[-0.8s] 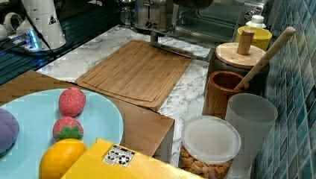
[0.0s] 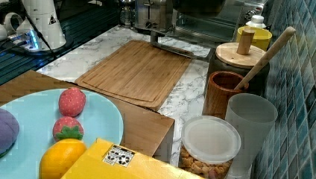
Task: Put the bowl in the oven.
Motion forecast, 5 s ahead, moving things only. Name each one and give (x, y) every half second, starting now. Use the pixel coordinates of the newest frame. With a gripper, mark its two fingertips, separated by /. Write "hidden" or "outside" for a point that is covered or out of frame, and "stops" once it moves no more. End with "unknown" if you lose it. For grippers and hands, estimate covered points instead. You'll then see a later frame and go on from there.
black bowl: (198, 5) (197, 15) (196, 25) (202, 23) (207, 22) (209, 23) (212, 23) stops
robot gripper: (181, 4)/(184, 3) (182, 14)/(184, 12) (182, 23)/(185, 21) (189, 21)/(191, 19) (194, 20)/(197, 18) (196, 20)/(199, 18) (198, 21)/(202, 17) (197, 21)/(204, 16) (195, 21)/(204, 14) (189, 17)/(199, 10) outside

